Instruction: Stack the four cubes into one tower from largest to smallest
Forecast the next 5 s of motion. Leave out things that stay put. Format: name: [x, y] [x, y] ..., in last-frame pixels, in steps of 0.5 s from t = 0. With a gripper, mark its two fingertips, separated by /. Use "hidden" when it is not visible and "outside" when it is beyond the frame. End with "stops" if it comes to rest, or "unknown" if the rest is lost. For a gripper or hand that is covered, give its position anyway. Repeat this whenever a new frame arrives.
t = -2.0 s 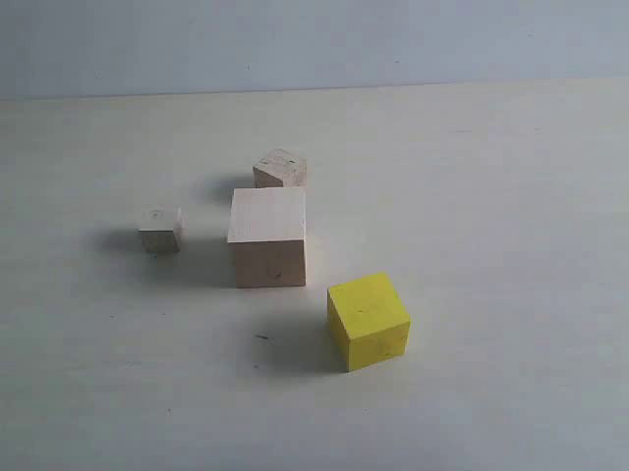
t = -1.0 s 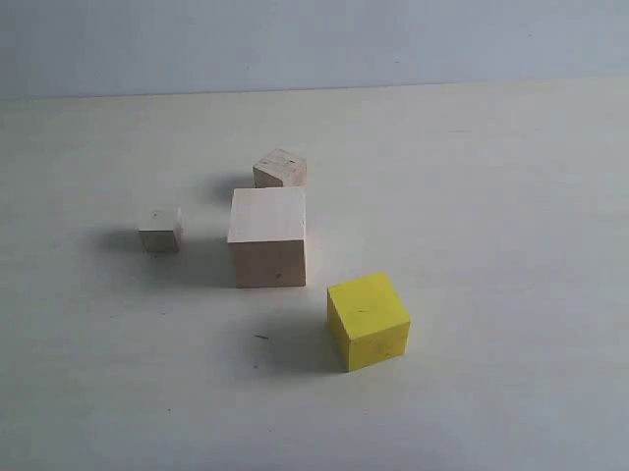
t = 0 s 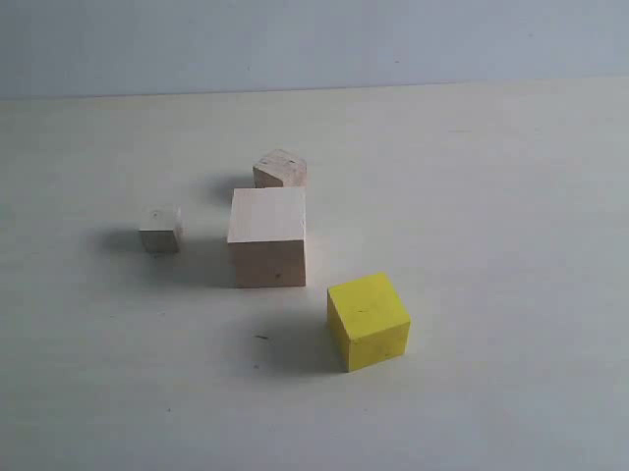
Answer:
large wooden cube: [267, 237] [267, 237] [267, 237] [267, 237] [267, 237] [267, 237] [267, 237] [268, 237] [271, 237] [280, 237] [287, 236]
robot's left gripper: outside outside [31, 95]/[31, 95] [108, 156]/[109, 156] [165, 239]/[166, 239] [222, 224]/[223, 224] [222, 233]/[222, 233] [226, 236]/[226, 235] [232, 229]/[232, 229] [240, 228]/[240, 227] [252, 228]/[252, 227]
robot's right gripper: outside outside [565, 89]/[566, 89] [475, 249]/[476, 249] [455, 209]/[455, 209] [462, 246]/[462, 246] [462, 249]/[462, 249] [461, 249]/[462, 249] [461, 251]/[462, 251] [461, 251]/[462, 251] [463, 256]/[463, 256]

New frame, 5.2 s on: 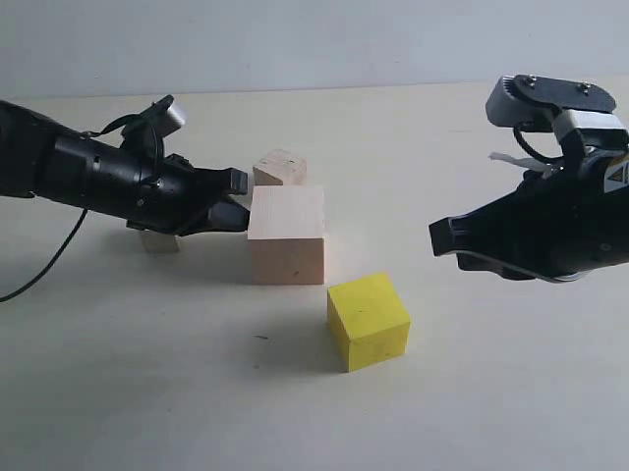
robot's left gripper: [253, 224]/[253, 224] [251, 229]/[252, 229] [238, 225]/[239, 224] [254, 204]/[255, 204] [255, 211]/[256, 211] [255, 211]/[256, 211] [257, 202]/[258, 201] [214, 161]/[214, 161] [154, 111]/[154, 111] [121, 143]/[122, 143] [125, 151]/[126, 151]
robot's right gripper: [463, 256]/[463, 256] [461, 257]/[462, 257] [454, 258]/[455, 258] [456, 265]/[456, 265] [456, 266]/[456, 266] [456, 266]/[456, 266] [456, 266]/[456, 266] [449, 245]/[449, 245] [401, 209]/[412, 206] [340, 273]/[415, 257] [312, 280]/[395, 261]

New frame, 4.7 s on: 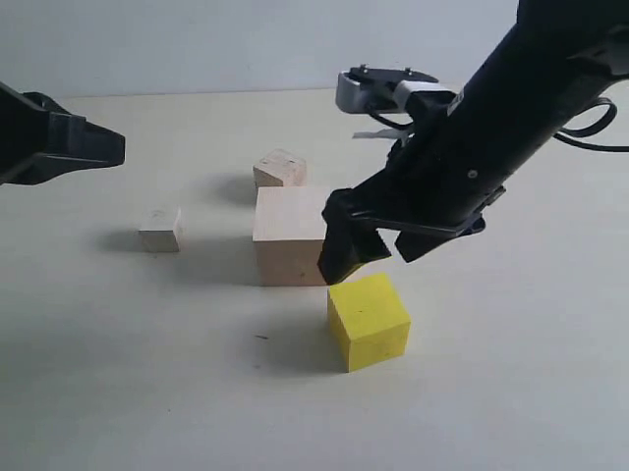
yellow cube: [368, 321] [368, 321] [368, 321] [372, 322] [406, 248] [345, 179] [290, 162] [286, 168] [290, 174] stops
robot's left gripper: [125, 149]/[125, 149] [125, 151]/[126, 151] [125, 151]/[126, 151] [125, 151]/[126, 151] [127, 156]/[128, 156] [123, 153]/[124, 153] [96, 166]/[97, 166] [97, 175]/[97, 175] [98, 180]/[99, 180] stops
robot's right gripper: [328, 271]/[403, 254] [315, 280]/[396, 262] [324, 303]/[401, 284] [342, 321]/[402, 304] [388, 280]/[453, 254] [293, 154]/[366, 149] [244, 152]/[317, 156] [249, 154]/[317, 159] [262, 166]/[327, 169] [259, 167]/[325, 170] [257, 168]/[323, 172]

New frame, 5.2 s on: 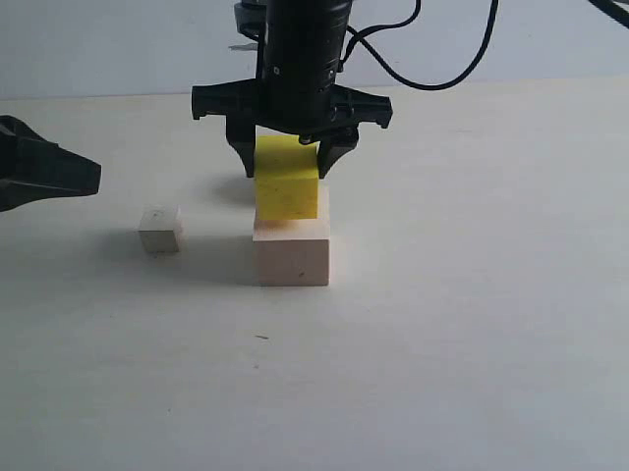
yellow cube: [286, 178] [286, 178] [288, 177] [303, 161] [317, 141] [297, 165] [292, 176] [300, 189] [304, 196] [302, 198] [299, 200]
robot's right gripper: [257, 168]/[323, 172] [255, 169]/[321, 173] [259, 168]/[324, 170] [265, 165]/[330, 164] [280, 126]/[347, 129] [264, 157]/[330, 160] [253, 164]/[320, 166] [274, 192]/[339, 191] [262, 188]/[328, 191] [261, 182]/[326, 184] [268, 194]/[333, 195]

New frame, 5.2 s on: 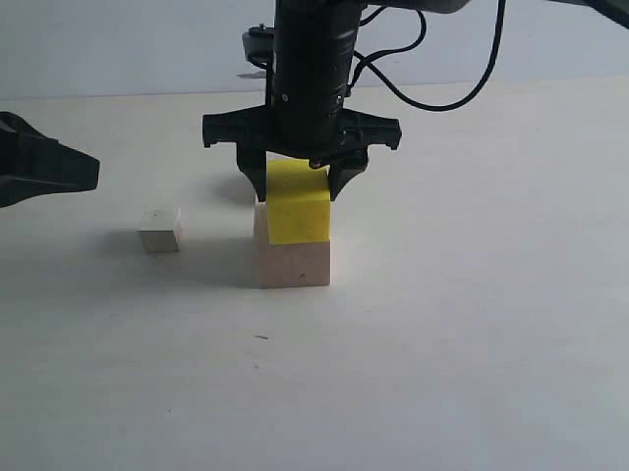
yellow cube: [298, 201] [295, 198] [289, 192] [292, 191] [293, 194] [289, 195] stops
robot's left gripper: [96, 176]/[97, 176] [96, 176]/[97, 176] [96, 176]/[97, 176] [96, 176]/[97, 176] [96, 176]/[97, 176] [96, 176]/[97, 176] [96, 176]/[97, 176] [96, 176]/[97, 176] [104, 184]/[105, 184] [147, 108]/[148, 108] [181, 57]/[209, 55]
robot's right gripper: [267, 193]/[332, 195] [264, 190]/[329, 192] [259, 184]/[323, 186] [264, 181]/[328, 182] [259, 182]/[329, 184] [257, 187]/[328, 191] [254, 189]/[325, 195] [257, 174]/[331, 179] [322, 79]/[353, 78] [371, 43]/[371, 43] [489, 137]/[489, 137]

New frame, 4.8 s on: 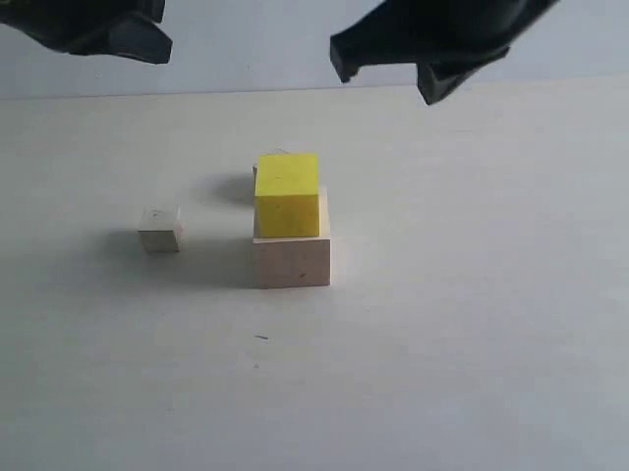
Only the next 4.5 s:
medium wooden cube: [280, 176] [280, 176] [280, 176] [280, 176] [280, 176] [280, 176] [280, 176] [277, 175] [272, 175] [238, 126]
robot's left gripper: [171, 50]/[175, 50] [213, 65]/[266, 66] [215, 62]/[266, 75] [224, 96]/[285, 108] [249, 124]/[306, 142] [255, 139]/[310, 157] [256, 149]/[310, 167] [260, 156]/[304, 169] [265, 157]/[298, 168] [227, 105]/[262, 116]
robot's right gripper: [432, 94]/[433, 93] [558, 219]/[559, 219] [565, 291]/[566, 291] [563, 295]/[563, 295] [555, 303]/[556, 303] stops

